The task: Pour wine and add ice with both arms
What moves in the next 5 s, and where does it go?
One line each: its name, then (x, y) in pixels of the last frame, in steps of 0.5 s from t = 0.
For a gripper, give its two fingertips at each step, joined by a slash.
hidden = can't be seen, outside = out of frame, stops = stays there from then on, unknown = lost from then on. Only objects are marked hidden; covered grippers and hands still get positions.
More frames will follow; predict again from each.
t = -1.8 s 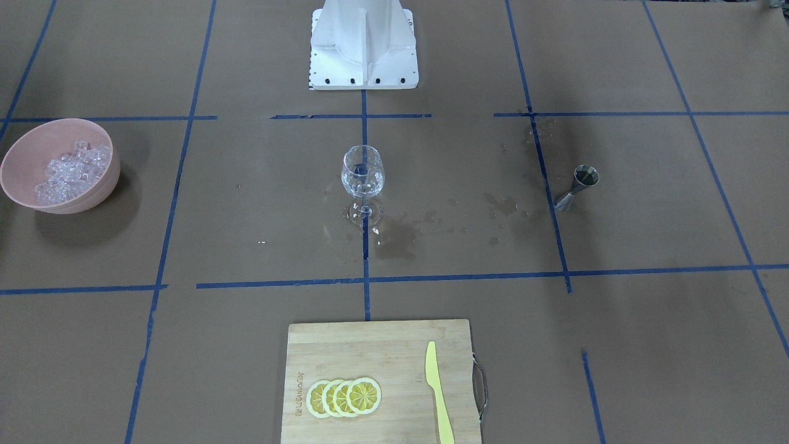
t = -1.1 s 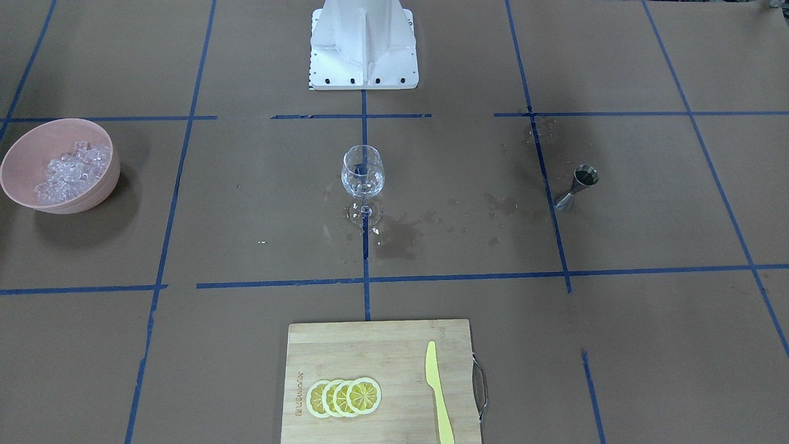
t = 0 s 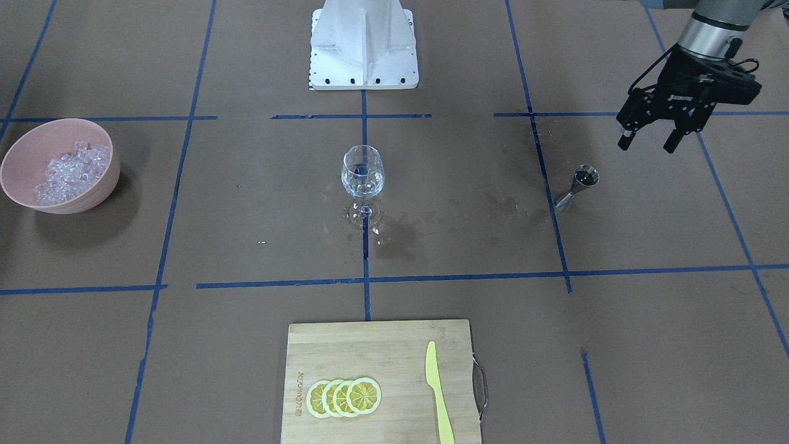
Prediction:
robot's left gripper: (669, 152)/(626, 149) (606, 144)/(567, 144) (591, 146)/(552, 150) (591, 170)/(553, 176) (601, 185)/(564, 194) (595, 192)/(561, 200) (590, 195)/(561, 202) (587, 198)/(566, 203) stops

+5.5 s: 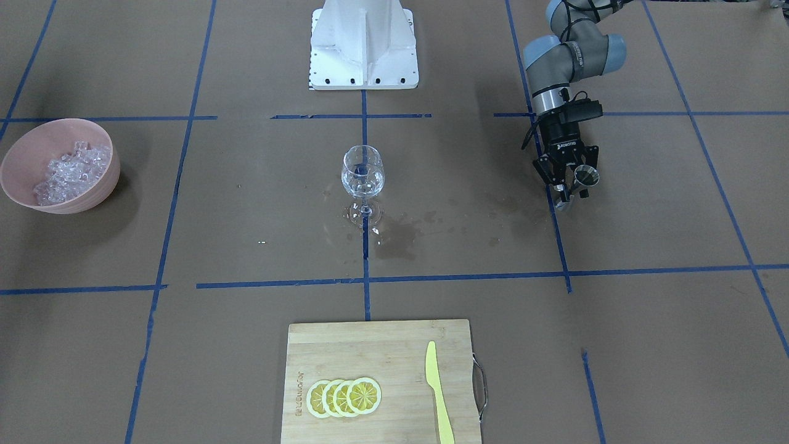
steel jigger: (577, 187) (577, 187) (577, 187) (572, 181) (568, 175) (556, 170) (535, 166) (515, 162) (489, 162) (464, 162) (444, 162)
robot's left gripper: (585, 198)/(567, 202) (581, 198)/(566, 202) (582, 198)/(567, 201) (580, 199)/(570, 201) (575, 192)/(566, 193) (557, 184)/(547, 185) (540, 184)/(529, 185) (518, 180)/(505, 180) (486, 180)/(473, 178) (467, 181)/(454, 180) (448, 181)/(436, 180)

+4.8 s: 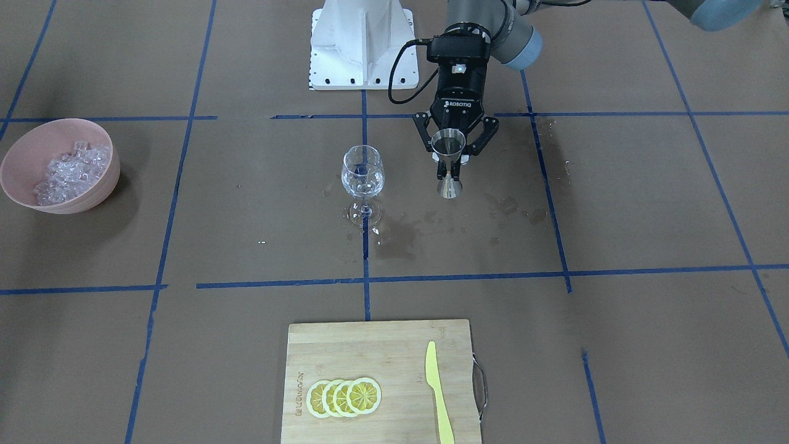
steel jigger: (449, 162) (437, 162) (426, 161) (415, 160) (403, 159) stops
robot's left gripper: (454, 180)/(441, 179) (443, 181)/(431, 180) (432, 180)/(420, 180) (422, 178)/(411, 178) (408, 176)/(399, 175) (405, 174)/(396, 173) (401, 173)/(393, 172) (397, 172)/(391, 172) (397, 172)/(391, 172) (398, 173)/(393, 174) (401, 173)/(397, 174)
robot's right gripper: outside outside (12, 154)/outside stops

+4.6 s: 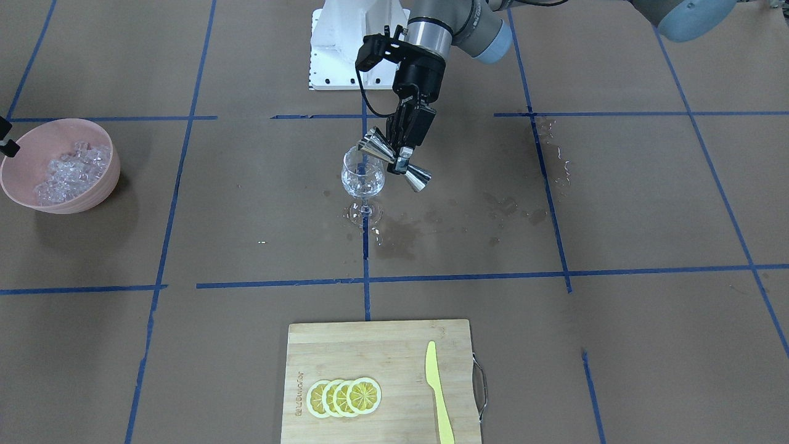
steel jigger: (394, 159) (399, 159) (402, 159) (405, 159) (405, 158) (405, 156) (413, 151) (421, 146) (436, 142) (462, 139) (481, 139)
robot's left gripper: (399, 173)/(394, 174) (402, 173)/(398, 174) (406, 172)/(403, 174) (409, 172)/(407, 175) (408, 172)/(407, 174) (406, 170)/(403, 172) (406, 163)/(400, 164) (416, 161)/(406, 161) (438, 160)/(426, 159) (465, 157)/(453, 156) (490, 158)/(477, 156)
robot's right gripper: (16, 154)/outside (16, 154)/outside (16, 154)/outside (17, 154)/outside (18, 154)/outside (18, 153)/outside (16, 154)/outside (18, 159)/outside (50, 161)/outside (69, 162)/(19, 159) (72, 168)/(25, 166)

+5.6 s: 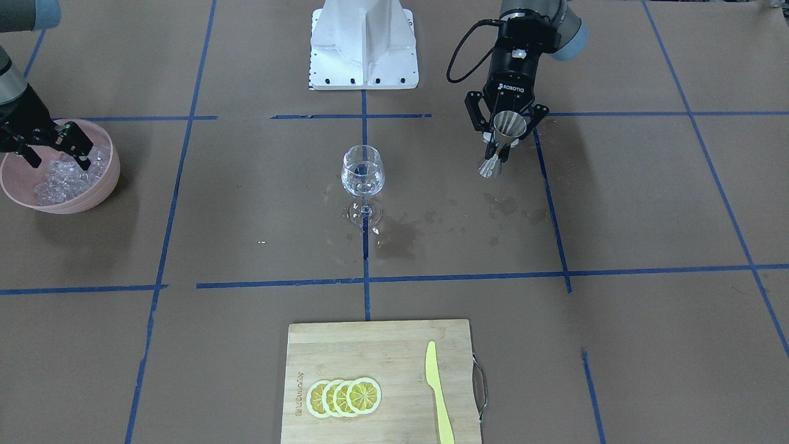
steel jigger: (501, 142) (504, 142) (508, 143) (511, 145) (549, 154) (573, 160) (579, 160) (586, 161) (583, 160) (576, 159) (574, 161)
ice cube: (70, 171) (70, 171) (69, 170) (66, 165) (59, 155) (57, 149) (59, 145) (62, 142) (72, 140) (86, 139) (98, 137)
robot's left gripper: (502, 162)/(490, 159) (505, 162)/(493, 159) (505, 162)/(493, 159) (509, 164)/(497, 162) (547, 172)/(536, 171) (580, 180)/(570, 180) (594, 181)/(585, 182) (590, 176)/(581, 176) (582, 174)/(572, 174) (577, 172)/(567, 172) (575, 172)/(566, 172)
robot's right gripper: (88, 168)/(42, 166) (84, 173)/(59, 172) (79, 175)/(69, 174) (76, 167)/(66, 167) (64, 157)/(55, 157) (67, 148)/(57, 149) (71, 143)/(61, 145) (72, 143)/(62, 144) (78, 141)/(68, 143) (99, 139)/(89, 142) (115, 138)/(105, 141)

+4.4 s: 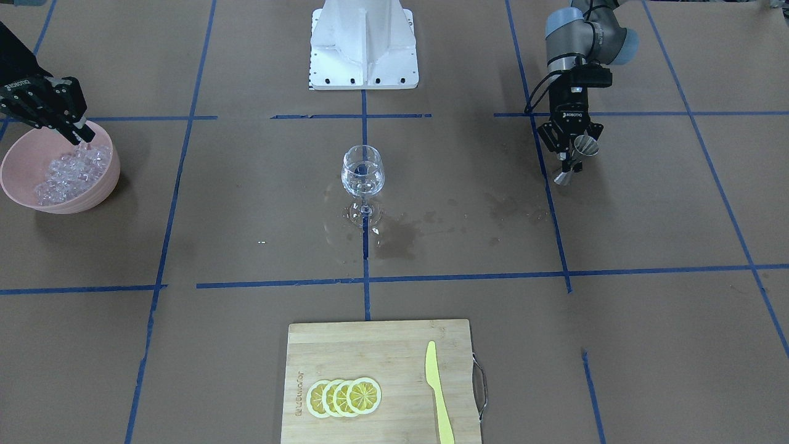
ice cube: (83, 139) (95, 137) (107, 135) (120, 133) (128, 131) (135, 128) (140, 127) (144, 126) (185, 127) (243, 129) (301, 131)
robot's left gripper: (577, 172)/(568, 172) (576, 172)/(566, 172) (573, 173)/(564, 173) (571, 175)/(562, 175) (575, 175)/(559, 175) (581, 169)/(544, 169) (571, 164)/(532, 161) (578, 153)/(539, 149) (573, 126)/(534, 120) (567, 109)/(528, 102) (579, 103)/(538, 95)
robot's right gripper: (92, 141)/(82, 143) (111, 138)/(101, 141) (124, 138)/(115, 141) (130, 134)/(120, 138) (136, 131)/(127, 135) (145, 128)/(136, 132) (150, 126)/(141, 131) (155, 126)/(145, 130) (173, 125)/(164, 130) (251, 126)/(241, 131) (320, 125)/(310, 130)

